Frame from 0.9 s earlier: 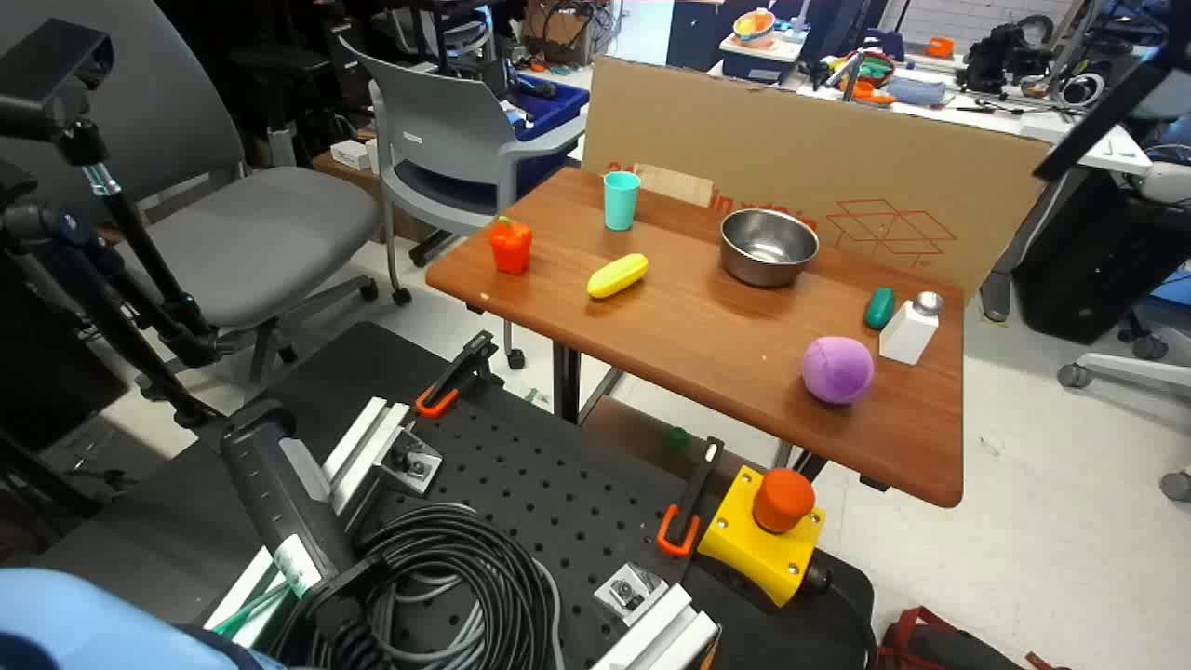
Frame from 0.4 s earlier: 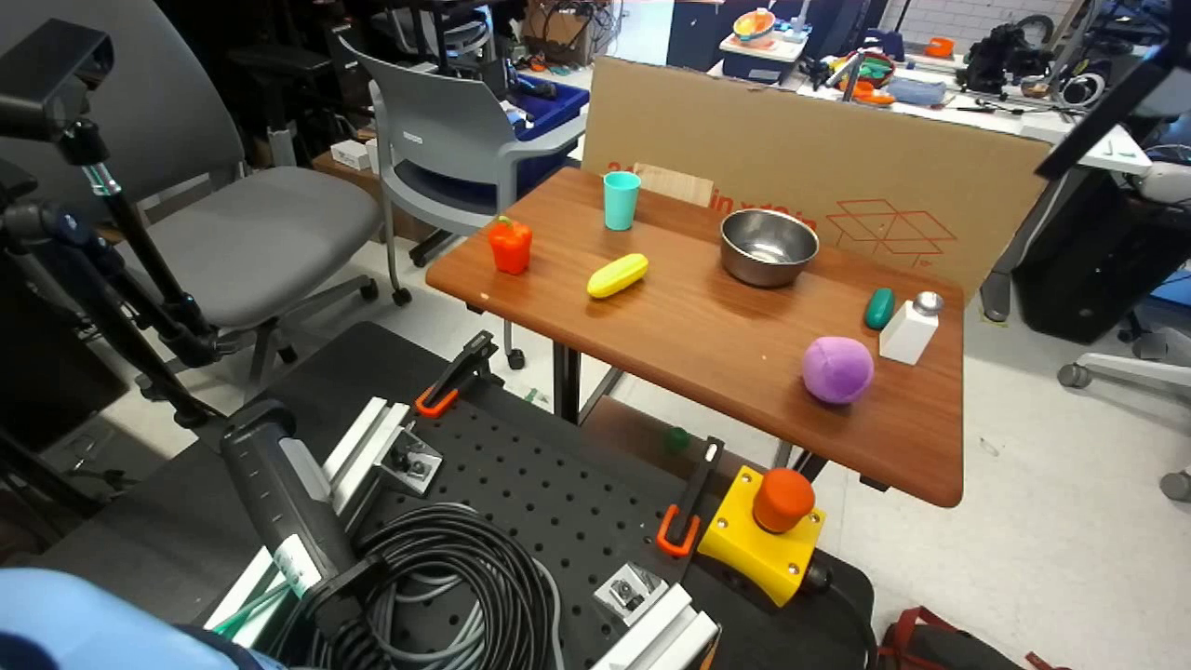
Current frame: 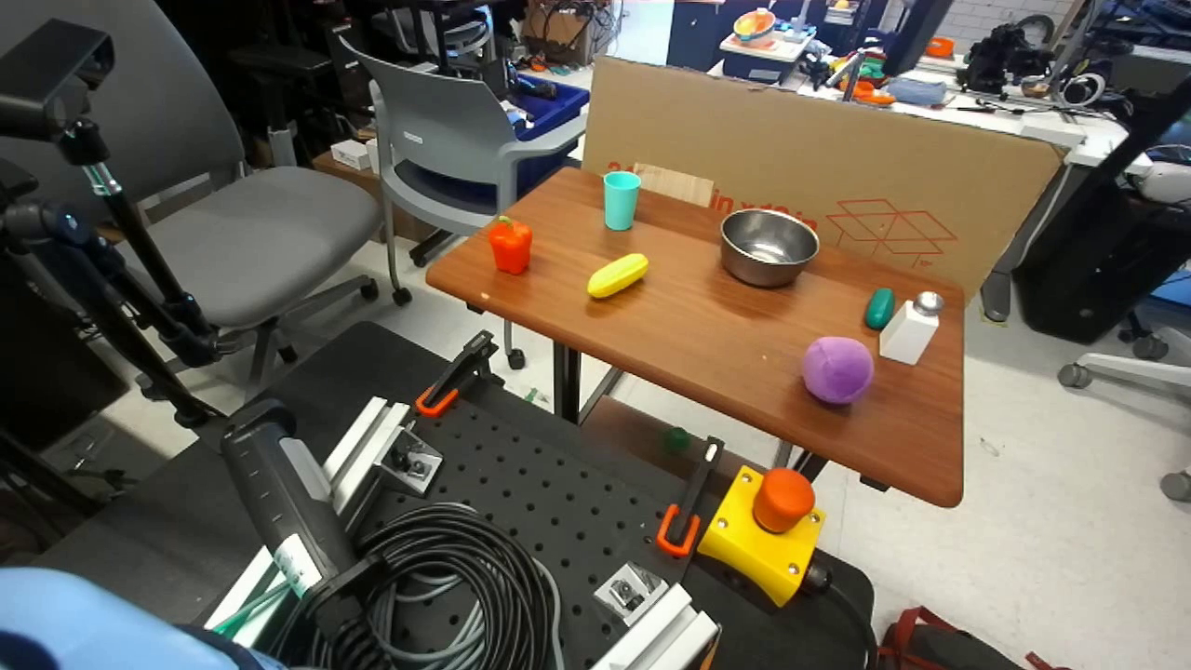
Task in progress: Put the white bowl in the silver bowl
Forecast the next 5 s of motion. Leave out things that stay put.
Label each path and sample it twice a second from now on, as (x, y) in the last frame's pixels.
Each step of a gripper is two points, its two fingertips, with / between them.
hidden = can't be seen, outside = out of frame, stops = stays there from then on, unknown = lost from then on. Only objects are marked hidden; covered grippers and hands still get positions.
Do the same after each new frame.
white shaker with silver cap: (910, 329) (910, 329) (910, 329) (913, 331) (916, 333) (921, 331) (942, 275) (920, 235) (851, 213) (785, 193) (782, 210)
gripper: (1104, 174)/(910, 84) (1111, 263)/(969, 195) (1047, 307)/(949, 257) (1007, 322)/(922, 280) (982, 335)/(899, 293) (959, 335)/(911, 311) (970, 307)/(933, 290) (952, 183)/(913, 167) (850, 151)/(820, 136) (808, 186)/(780, 172) (795, 220)/(770, 208)

